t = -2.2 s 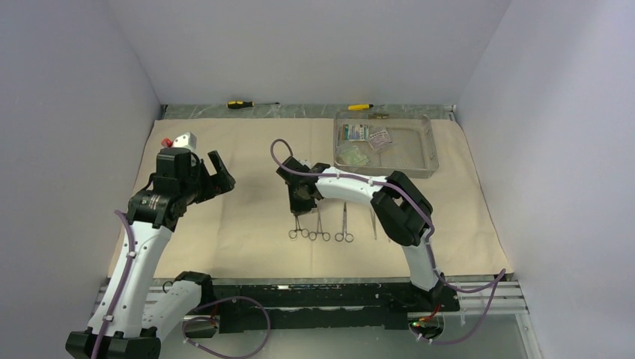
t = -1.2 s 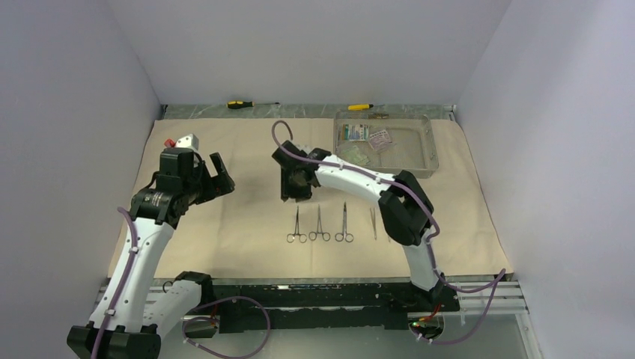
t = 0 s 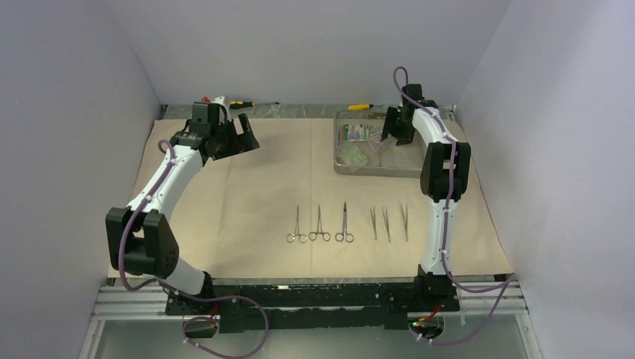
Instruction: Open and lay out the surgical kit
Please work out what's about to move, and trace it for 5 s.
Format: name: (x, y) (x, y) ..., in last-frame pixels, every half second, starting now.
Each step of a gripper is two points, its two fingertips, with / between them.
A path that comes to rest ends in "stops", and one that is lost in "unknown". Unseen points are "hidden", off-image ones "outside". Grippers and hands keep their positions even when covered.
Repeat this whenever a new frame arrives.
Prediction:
purple printed packet: (380, 140) (377, 141) (380, 140) (381, 132) (364, 122) (282, 156) (266, 189) (271, 216) (269, 227) stops
robot's left gripper: (233, 152)/(258, 145) (237, 152)/(261, 145) (237, 153)/(261, 146) (243, 152)/(266, 144) (260, 146)/(277, 130) (230, 164)/(246, 140) (199, 188)/(220, 164) (197, 199)/(219, 175) (211, 213)/(234, 192) (218, 218)/(240, 199) (220, 229)/(242, 210)
robot's right gripper: (383, 140)/(397, 144) (390, 146)/(395, 148) (390, 146)/(390, 146) (403, 117)/(403, 117) (370, 112)/(370, 112) (289, 143)/(289, 143) (266, 180)/(266, 180) (278, 223)/(278, 223) (274, 230)/(288, 236) (275, 215)/(287, 217) (276, 218)/(280, 219)

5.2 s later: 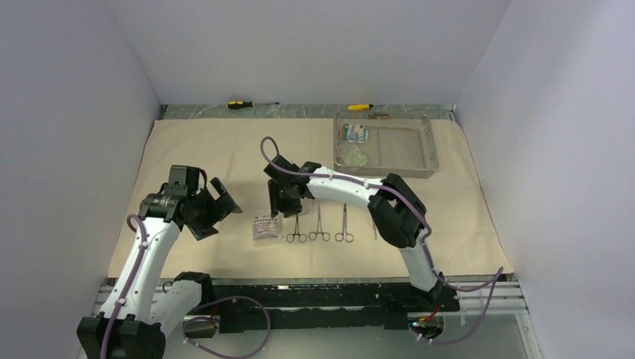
pale green packet: (353, 156) (353, 156) (353, 156) (353, 156) (354, 156) (365, 147) (368, 126) (315, 152) (251, 206) (231, 219) (228, 225)
robot's left gripper: (218, 230)/(240, 210) (217, 211)/(241, 193) (230, 184)/(253, 169) (237, 179)/(258, 164) (239, 176)/(260, 161) (239, 175)/(260, 160) (234, 171)/(255, 156) (200, 180)/(225, 163) (163, 202)/(193, 182) (137, 228)/(169, 204) (139, 232)/(170, 208)
robot's right gripper: (273, 216)/(284, 215) (343, 133)/(359, 138) (360, 148)/(370, 149) (353, 142)/(360, 143) (356, 146)/(359, 146) (359, 151)/(359, 151) (372, 108)/(372, 108) (312, 144)/(312, 144) (254, 192)/(254, 192) (234, 205)/(234, 205) (234, 201)/(246, 213)

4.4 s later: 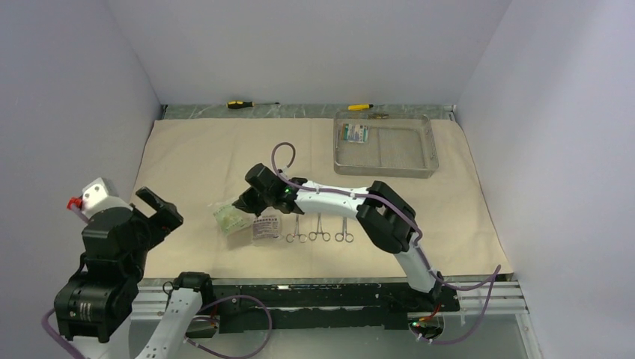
robot's left gripper: (140, 226)/(172, 203) (136, 233)/(167, 208) (199, 235)/(224, 216) (209, 232)/(225, 220) (212, 229)/(223, 221) (219, 226)/(219, 226) (225, 211)/(225, 211) (226, 211)/(226, 211) (212, 217)/(228, 215) (209, 186)/(234, 181) (222, 171)/(246, 165)
robot's right gripper: (235, 204)/(235, 204) (233, 202)/(244, 215) (280, 156)/(291, 165) (337, 143)/(347, 152) (349, 142)/(359, 150) (352, 141)/(362, 149) (358, 139)/(367, 148) (361, 138)/(370, 147) (362, 137)/(371, 146) (354, 130)/(368, 138) (364, 129)/(374, 132)

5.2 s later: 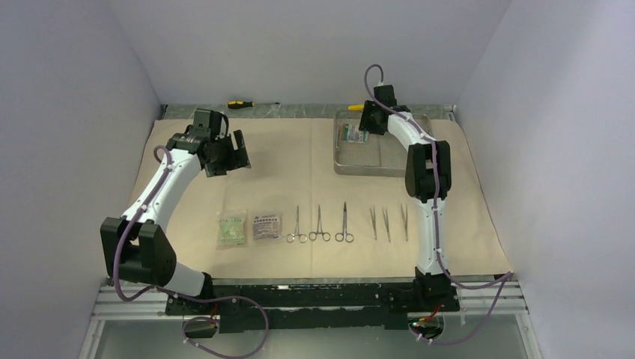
white packet with teal and orange stripes: (354, 132) (358, 134) (363, 111) (319, 138) (277, 180) (270, 189) (262, 190) (241, 196) (211, 216) (205, 221) (201, 225)
robot's left gripper: (227, 172)/(250, 165) (228, 169)/(251, 162) (233, 158)/(259, 149) (246, 141)/(268, 138) (266, 171)/(276, 168) (253, 185)/(267, 180) (262, 181)/(267, 180) (241, 192)/(241, 192) (208, 209)/(208, 209) (207, 212)/(207, 212) (191, 219)/(206, 216)
robot's right gripper: (361, 129)/(370, 132) (366, 131)/(366, 131) (383, 109)/(383, 109) (326, 132)/(326, 132) (285, 162)/(285, 162) (274, 171)/(274, 171) (270, 171)/(270, 171) (291, 165)/(303, 160) (319, 161)/(332, 160) (329, 155)/(341, 157) (333, 149)/(345, 151)

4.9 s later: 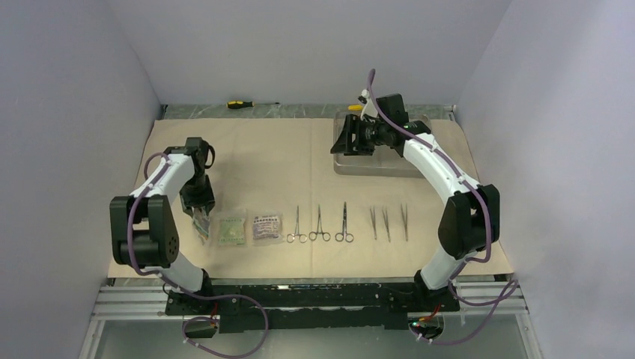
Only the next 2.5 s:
robot's left gripper: (194, 217)/(206, 214) (176, 222)/(204, 216) (171, 182)/(203, 171) (165, 181)/(198, 165) (125, 221)/(162, 200) (113, 238)/(152, 219)
robot's right gripper: (332, 151)/(344, 153) (335, 147)/(347, 149) (360, 143)/(378, 147) (454, 167)/(490, 183) (504, 204)/(540, 228) (509, 216)/(544, 239)

